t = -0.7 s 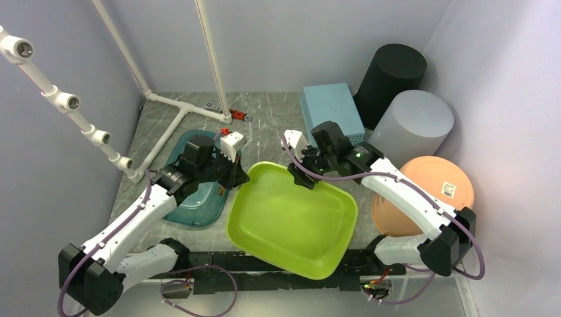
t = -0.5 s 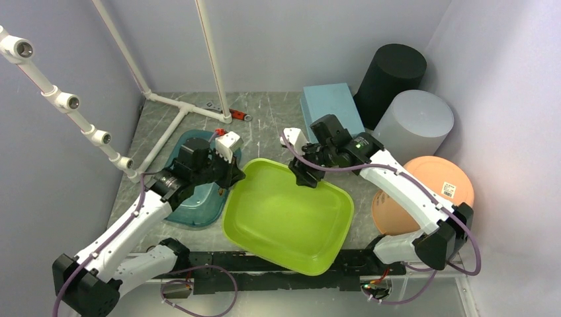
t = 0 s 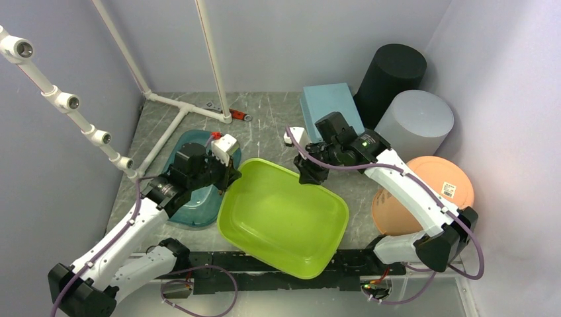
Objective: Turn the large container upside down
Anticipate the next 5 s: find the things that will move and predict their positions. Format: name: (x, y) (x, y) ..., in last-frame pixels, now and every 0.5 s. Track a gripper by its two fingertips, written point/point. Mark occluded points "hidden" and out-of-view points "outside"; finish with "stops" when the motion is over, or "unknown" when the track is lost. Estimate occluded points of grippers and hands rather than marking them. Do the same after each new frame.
large lime green tub: (283, 217) (284, 194) (285, 171) (284, 170) (282, 186) (286, 196) stops
robot's left gripper: (240, 173)/(240, 173) (236, 168)/(243, 174) (217, 153)/(239, 161) (182, 155)/(210, 152) (175, 158)/(204, 153) (180, 158)/(208, 154) (193, 160)/(220, 158) (204, 164)/(230, 162) (212, 169)/(237, 168) (229, 181)/(250, 178) (237, 186)/(255, 183)
robot's right gripper: (300, 182)/(302, 177) (302, 178)/(302, 178) (308, 148)/(308, 148) (289, 169)/(289, 169) (278, 210)/(278, 209) (289, 232)/(289, 231) (289, 242)/(289, 242) (293, 238)/(293, 233) (283, 222)/(291, 204) (295, 195)/(315, 187) (291, 194)/(311, 190)

